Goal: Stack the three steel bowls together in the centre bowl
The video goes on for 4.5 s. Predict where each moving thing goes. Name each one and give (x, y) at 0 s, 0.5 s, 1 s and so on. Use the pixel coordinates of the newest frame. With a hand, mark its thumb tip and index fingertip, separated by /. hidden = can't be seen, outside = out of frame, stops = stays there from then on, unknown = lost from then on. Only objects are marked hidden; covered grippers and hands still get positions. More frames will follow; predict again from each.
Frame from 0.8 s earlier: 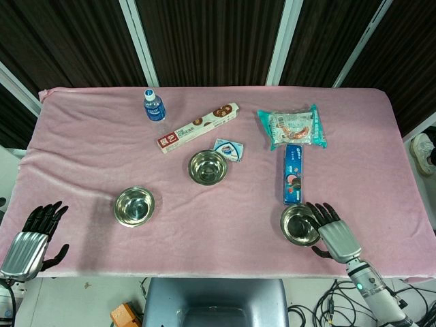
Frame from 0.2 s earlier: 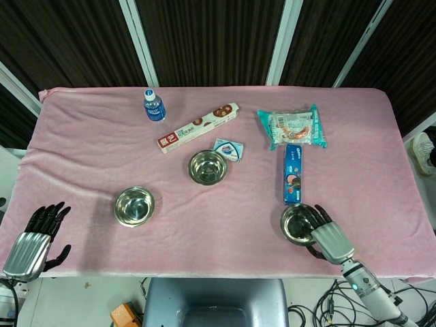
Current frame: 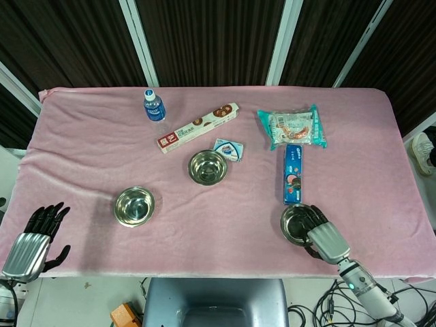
steel bowl: (301, 225) (298, 208) (253, 155) (215, 163) (208, 167) stops
steel bowl: (134, 206) (134, 206) (134, 206) (134, 206) (134, 206) (134, 206) (137, 204) (149, 188) (179, 171) (191, 164)
left robot hand: (69, 246)/(69, 208) (65, 245)/(65, 206) (62, 243)/(61, 204) (59, 242)/(57, 203) (71, 244)/(73, 205) (107, 239)/(111, 209) (131, 225)/(134, 211) (141, 205)/(143, 198) (169, 187)/(171, 178) (183, 183)/(185, 162)
right robot hand: (305, 245)/(300, 223) (290, 226)/(286, 206) (240, 171)/(236, 151) (206, 183)/(196, 157) (215, 190)/(199, 159) (279, 213)/(271, 176) (333, 230)/(334, 191) (347, 235)/(352, 193) (361, 238)/(372, 196) (366, 238)/(379, 196)

